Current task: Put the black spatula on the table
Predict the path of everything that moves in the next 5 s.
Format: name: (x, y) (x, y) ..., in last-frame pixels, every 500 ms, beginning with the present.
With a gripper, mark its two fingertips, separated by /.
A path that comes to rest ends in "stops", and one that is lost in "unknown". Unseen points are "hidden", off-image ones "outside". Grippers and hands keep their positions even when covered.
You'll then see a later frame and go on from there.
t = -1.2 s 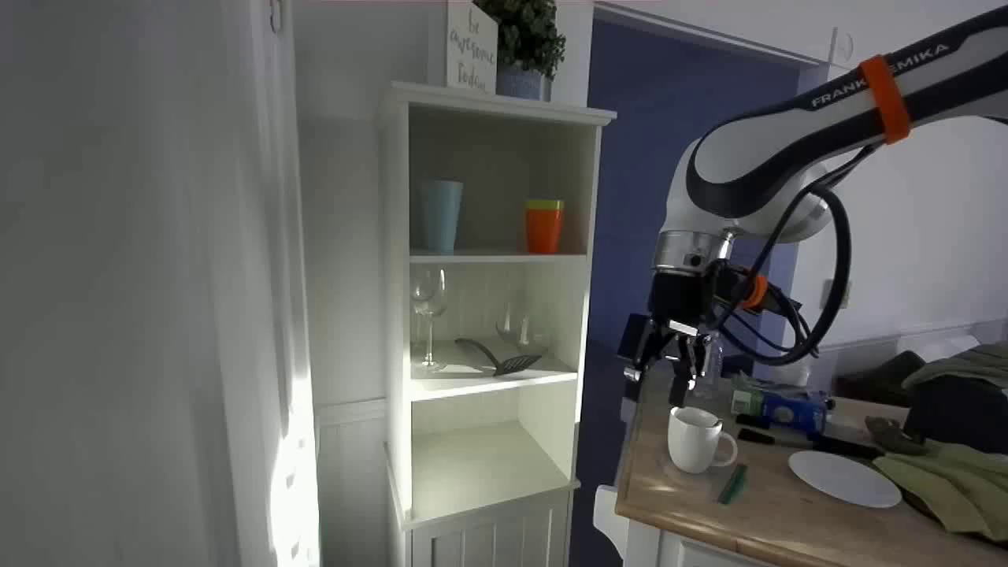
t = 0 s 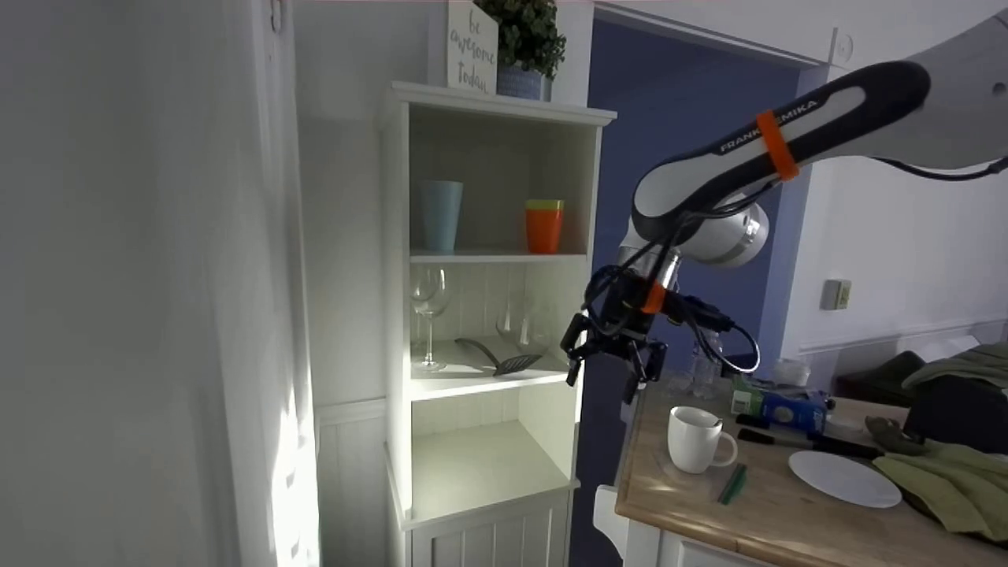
black spatula: (501, 358) (501, 358) (501, 358) (501, 358) (501, 358) (498, 358) (495, 359) (497, 356) (507, 354) (537, 354) (613, 358)
gripper: (624, 400)/(572, 384) (587, 374)/(541, 347) (581, 379)/(538, 351) (575, 378)/(535, 349) (557, 375)/(524, 344) (535, 374)/(518, 355) (521, 363)/(519, 360) (522, 358)/(519, 355) (537, 350)/(535, 347) (572, 348)/(569, 345) (652, 350)/(648, 346)

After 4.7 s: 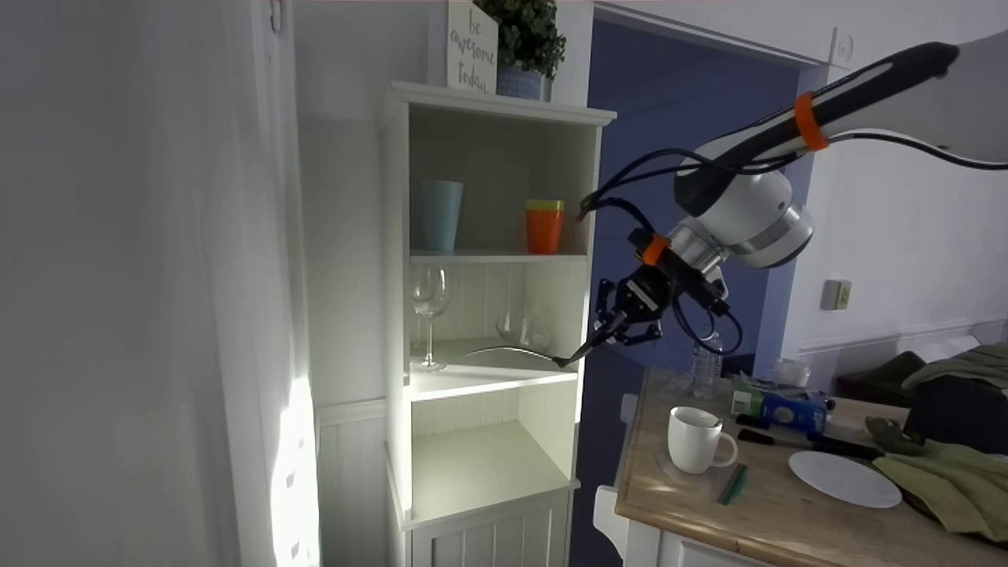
black spatula: (550, 354) (646, 360) (743, 343) (779, 327) (764, 334) (729, 376) (723, 397) (718, 407) stops
gripper: (592, 347)/(589, 344) (695, 352)/(690, 349) (816, 340)/(811, 336) (861, 326)/(857, 322) (817, 335)/(813, 331) (770, 378)/(768, 374) (764, 400)/(761, 397) (754, 418)/(751, 415) (752, 428)/(749, 425) (755, 440)/(745, 427) (765, 435)/(739, 405)

